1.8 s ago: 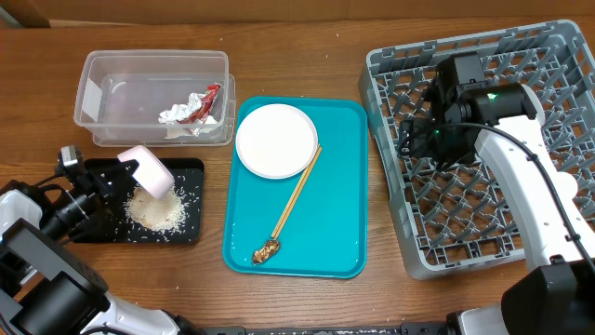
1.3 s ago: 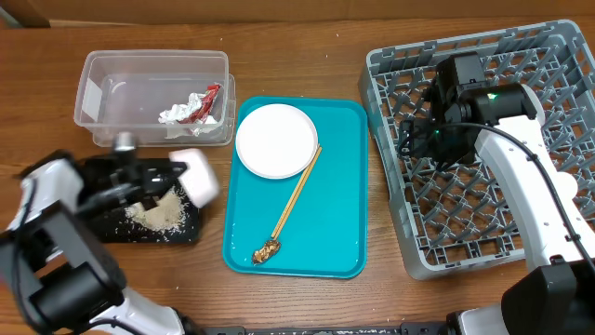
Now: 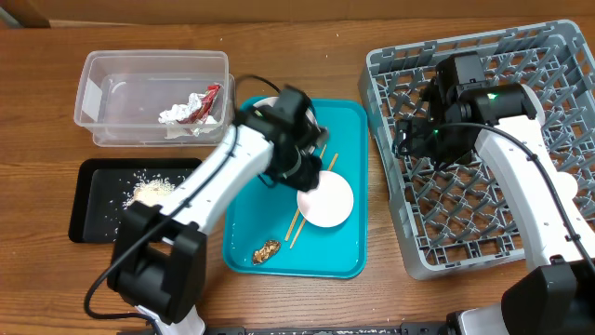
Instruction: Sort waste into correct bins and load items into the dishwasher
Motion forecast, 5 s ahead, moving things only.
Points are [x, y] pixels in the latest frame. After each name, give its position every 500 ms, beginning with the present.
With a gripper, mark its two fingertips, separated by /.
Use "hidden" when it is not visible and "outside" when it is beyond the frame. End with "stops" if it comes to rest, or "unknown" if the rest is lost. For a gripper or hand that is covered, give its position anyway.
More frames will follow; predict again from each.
small pink bowl: [325, 199] [325, 199] [325, 199] [325, 199] [327, 202] [339, 164] [383, 94] [453, 76] [522, 59] [496, 71] hidden
robot's left gripper: [301, 180]/[316, 185] [220, 135]/[239, 132] [190, 140]/[214, 134] stops
robot's right gripper: [394, 150]/[435, 153] [358, 159]/[393, 158] [338, 188]/[370, 183] [343, 197]/[357, 195] [350, 203]/[354, 202] [351, 178]/[352, 178] [456, 54]/[457, 54] [569, 31]/[569, 31] [531, 74]/[531, 74] [499, 89]/[500, 89] [454, 104]/[482, 107]

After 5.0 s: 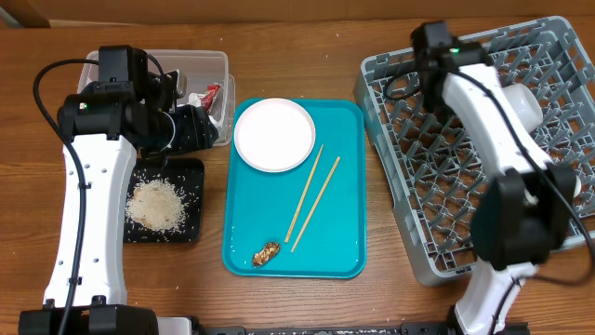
brown food scrap: [266, 253] [266, 253] [266, 253] [266, 253] [264, 257] [248, 223] [191, 210] [124, 205] [110, 205] hidden hidden
robot's left gripper: [187, 142]/[216, 134] [200, 144]/[230, 139] [259, 215]/[288, 220] [255, 246]/[281, 254] [265, 249]/[268, 250] [259, 221]/[260, 221] [145, 172]/[147, 172] [105, 195]/[106, 194] [95, 201]/[109, 188] [144, 156]/[162, 147] [196, 162]/[219, 160]
robot's right gripper: [454, 104]/[482, 107] [468, 120]/[509, 136] [456, 120]/[502, 140] [456, 120]/[502, 140] [456, 120]/[502, 140] [456, 120]/[502, 140] [456, 120]/[502, 140] [456, 121]/[502, 140] [456, 120]/[502, 140] [373, 111]/[421, 117] [310, 164]/[355, 168]

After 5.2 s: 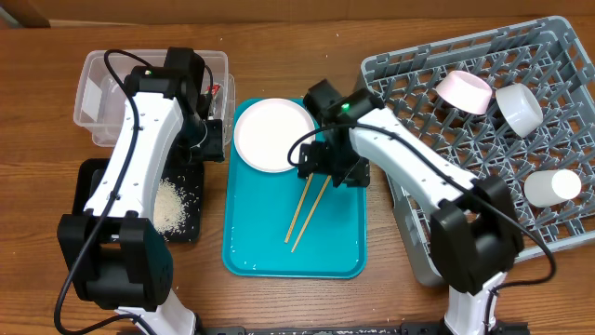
wooden chopstick: [315, 205] [315, 205] [323, 209] [328, 208] [341, 193] [396, 157] hidden hidden hidden hidden hidden
robot's right gripper: [308, 179]/[348, 185] [320, 198]/[342, 202] [329, 204]/[339, 206] [330, 206]/[330, 206] [336, 173]/[336, 173] [413, 128]/[413, 128] [414, 158]/[414, 158] [404, 160]/[416, 158] [395, 166]/[404, 165] [392, 166]/[399, 165] [393, 173]/[399, 172]

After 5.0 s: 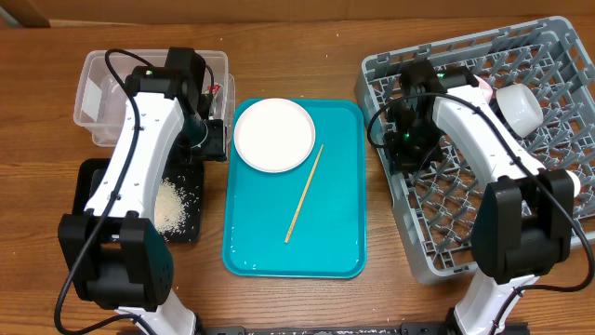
wooden chopstick: [304, 194] [304, 194] [304, 194] [304, 194] [304, 194] [310, 195] [314, 198] [339, 176] [395, 143] [416, 141] [413, 159]
robot's right gripper: [393, 173]/[399, 172] [391, 166]/[396, 166] [388, 159]/[402, 158] [339, 126]/[362, 126] [300, 165]/[323, 166] [306, 201]/[324, 202] [316, 204]/[317, 204] [341, 182]/[341, 182] [407, 129]/[407, 129] [414, 160]/[415, 160] [405, 167]/[423, 164]

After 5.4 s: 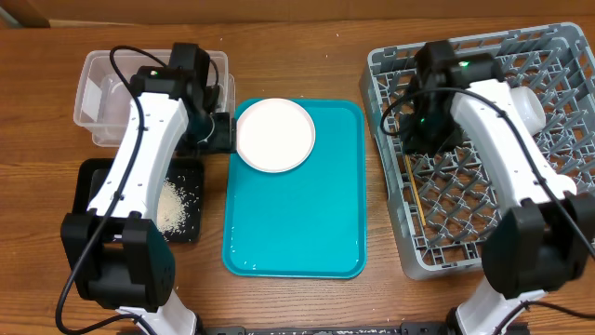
pale pink plate: [274, 135] [274, 135] [274, 135] [274, 135] [279, 139] [312, 111] [396, 65] [435, 70] [431, 86] stops
robot's left gripper: [205, 151]/[235, 148] [258, 121]/[290, 126] [226, 140]/[258, 141] [119, 158]/[167, 137] [111, 162]/[160, 140] [111, 162]/[160, 140] [111, 161]/[160, 138] [112, 161]/[160, 137] [113, 161]/[161, 137] [113, 159]/[161, 136] [159, 143]/[209, 135]
robot's right gripper: [408, 151]/[426, 150] [465, 125]/[492, 133] [420, 95]/[450, 101] [313, 108]/[342, 108] [306, 155]/[322, 155] [343, 139]/[344, 139] [472, 43]/[473, 43] [488, 84]/[488, 84] [450, 95]/[455, 96] [449, 85]/[472, 94] [435, 99]/[469, 108]

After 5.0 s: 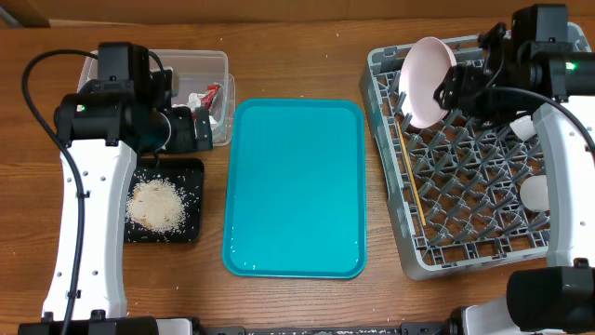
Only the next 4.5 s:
robot's left gripper: [159, 143]/[209, 135] [158, 169]/[209, 162] [146, 188]/[202, 185] [151, 207]/[205, 203] stops
robot's right gripper: [435, 99]/[469, 108] [442, 126]/[468, 132] [446, 145]/[499, 149] [443, 169]/[495, 173] [435, 170]/[484, 176] [441, 170]/[493, 175] [451, 179]/[508, 176] [435, 182]/[489, 173] [423, 191]/[471, 185] [423, 191]/[471, 185]

